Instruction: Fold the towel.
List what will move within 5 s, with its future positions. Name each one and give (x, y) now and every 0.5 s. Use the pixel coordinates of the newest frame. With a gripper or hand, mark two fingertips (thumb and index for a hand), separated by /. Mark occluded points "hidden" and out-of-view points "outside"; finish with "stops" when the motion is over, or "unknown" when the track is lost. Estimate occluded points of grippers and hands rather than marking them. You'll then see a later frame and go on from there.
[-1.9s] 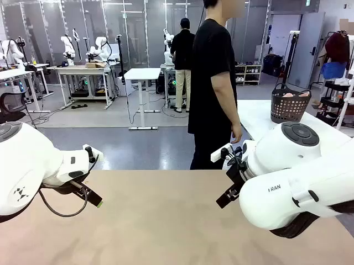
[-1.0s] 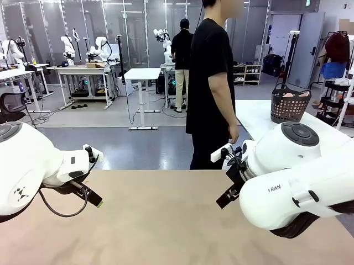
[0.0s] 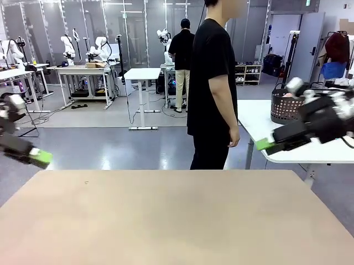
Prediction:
black perforated basket: (290, 106) (290, 106) (290, 106) (290, 106) (281, 109) (258, 117) (236, 125) (225, 141) (247, 163) (253, 168) (255, 169)
pink towel: (290, 105) (290, 105) (290, 105) (290, 105) (281, 108) (259, 117) (236, 125) (226, 140) (246, 162) (248, 151) (243, 132)
hand on the left: (238, 143)/(230, 146) (239, 142)/(231, 146) (238, 141)/(230, 145) (265, 113)/(264, 118) (270, 99)/(273, 106) (242, 106)/(245, 116) (215, 113)/(218, 126) (203, 121)/(204, 138) (223, 136)/(217, 153) (224, 122)/(219, 137) (218, 100)/(217, 113)
hand on the right: outside outside outside outside (230, 107)/(231, 112) (226, 108)/(229, 112) (222, 109)/(227, 112) (222, 119)/(229, 121) (245, 133)/(254, 134) (255, 136)/(260, 138) (260, 137)/(260, 139)
robot's left gripper: (51, 162)/(49, 166) outside outside stops
robot's right gripper: (266, 153)/(257, 147) (326, 168)/(332, 148) (339, 170)/(346, 147) (340, 172)/(348, 149) stops

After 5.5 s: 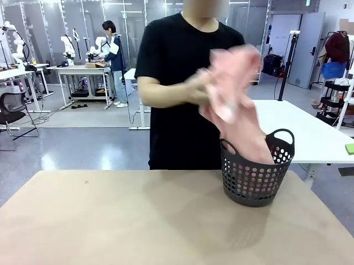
pink towel: (239, 113) (150, 79) (136, 144) (136, 195) (141, 187) (146, 183) (151, 179) (152, 178) (149, 172) (146, 165) (145, 165)
hand on the left: (213, 79)/(215, 88) (113, 17)/(108, 8) (131, 94)/(128, 103) (158, 165)/(158, 177) (172, 139)/(170, 149) (174, 128)/(174, 136) (156, 150)/(157, 157) (133, 143)/(132, 149) (104, 130)/(104, 137) (79, 120)/(79, 128) (76, 119)/(75, 128)
hand on the right: (265, 137)/(259, 141) (266, 138)/(259, 141) (266, 138)/(259, 141) (272, 128)/(281, 126) (216, 132)/(224, 139) (184, 132)/(189, 143) (192, 113)/(191, 122) (198, 122)/(195, 131) (204, 121)/(196, 132) (207, 118)/(197, 130) (209, 118)/(198, 126)

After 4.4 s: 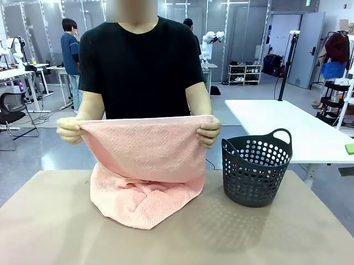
hand on the left: (80, 120)/(80, 128) (74, 120)/(75, 129) (81, 115)/(77, 124) (84, 112)/(80, 123) (84, 111)/(80, 122) (84, 110)/(80, 121) stops
hand on the right: (207, 118)/(197, 130) (207, 119)/(197, 128) (213, 114)/(202, 120) (220, 113)/(212, 121) (221, 112)/(212, 120) (221, 112)/(213, 119) (222, 111)/(214, 118) (223, 110)/(215, 117) (224, 110)/(216, 116) stops
robot's left gripper: outside outside outside outside outside/(9, 70) (8, 98)/(25, 71) (9, 96)/(27, 70) (51, 90)/(64, 68) (77, 103)/(89, 83) (91, 122)/(102, 104) (99, 139)/(108, 123)
robot's right gripper: (341, 172)/(348, 149) (341, 172)/(348, 149) (348, 153)/(353, 136) (332, 104)/(338, 107) (290, 69)/(299, 85) (273, 70)/(283, 87) (271, 70)/(281, 86) (230, 75)/(236, 92) (210, 86)/(213, 103) (203, 105)/(206, 120) (203, 120)/(206, 134)

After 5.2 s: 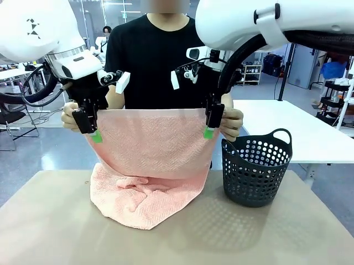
pink towel: (151, 161) (151, 162) (150, 162) (150, 162) (149, 162) (149, 162) (154, 155) (161, 143) (158, 149) (154, 155) (150, 157)
hand on the left: (86, 108)/(81, 118) (86, 109)/(81, 117) (86, 110)/(81, 116) (85, 111)/(80, 117) (98, 132)/(95, 140) (115, 158)/(115, 168) (138, 142)/(138, 151) (165, 98)/(164, 103) (156, 100)/(154, 105) (147, 102)/(144, 108) (138, 99)/(133, 105)

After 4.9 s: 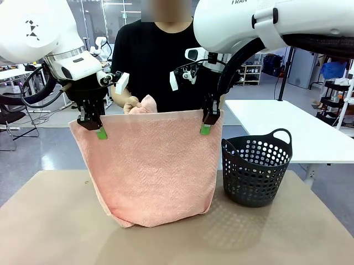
pink towel: (150, 160) (150, 146) (149, 132) (148, 133) (149, 142) (149, 150) (150, 155) (150, 158) (150, 158) (151, 157) (152, 154)
hand on the left: (141, 104)/(136, 110) (128, 80)/(123, 86) (112, 63)/(108, 70) (113, 61)/(107, 68) (111, 79)/(106, 86) (104, 92)/(99, 100) (92, 103)/(90, 113) (83, 112)/(82, 124) (83, 111)/(82, 120) (87, 108)/(85, 117) (90, 104)/(89, 116)
hand on the right: outside outside (202, 70)/(208, 77) (197, 59)/(204, 66) (200, 73)/(207, 80) (216, 91)/(217, 99) (218, 103)/(215, 112) (220, 112)/(214, 122) (221, 112)/(214, 121) (223, 110)/(216, 119) (223, 105)/(217, 113)
robot's left gripper: (105, 137)/(105, 137) (105, 137)/(105, 137) (105, 137)/(105, 137) (105, 137)/(105, 137) (105, 137)/(105, 137) (105, 137)/(105, 137) (105, 137)/(105, 137) (105, 137)/(105, 137) (105, 137)/(105, 137) (102, 141)/(107, 132) (92, 123)/(99, 106)
robot's right gripper: (204, 133)/(204, 133) (204, 133)/(204, 133) (204, 133)/(204, 133) (204, 133)/(204, 133) (204, 133)/(204, 133) (204, 133)/(204, 133) (204, 133)/(204, 133) (204, 133)/(204, 133) (204, 133)/(204, 133) (204, 131)/(204, 134) (206, 100)/(208, 117)

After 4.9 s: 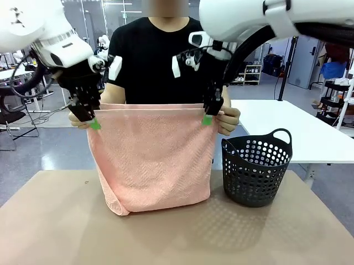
hand on the left: (91, 105)/(88, 117) (88, 100)/(90, 113) (90, 99)/(88, 111) (88, 99)/(85, 111) (85, 97)/(82, 109) (82, 96)/(81, 107) (82, 96)/(82, 106) (82, 97)/(83, 106) (82, 98)/(84, 107) (82, 147)/(80, 162) (101, 187)/(100, 197)
hand on the right: (223, 106)/(216, 114) (221, 101)/(219, 109) (223, 101)/(217, 107) (223, 100)/(216, 106) (223, 100)/(216, 104) (224, 99)/(217, 102) (225, 98)/(218, 102) (225, 98)/(218, 102) (225, 98)/(218, 102) (210, 149)/(211, 160) (203, 174)/(206, 185)
robot's left gripper: (95, 130)/(102, 112) (84, 108)/(89, 85) (84, 106)/(88, 82) (84, 106)/(88, 82) (93, 108)/(98, 85) (105, 122)/(109, 102) (110, 129)/(112, 115) (112, 123)/(113, 118) stops
robot's right gripper: (205, 111)/(206, 124) (210, 82)/(211, 100) (208, 81)/(211, 103) (208, 80)/(211, 102) (204, 82)/(207, 103) (198, 98)/(201, 116) (197, 116)/(197, 120) (197, 116)/(197, 117) stops

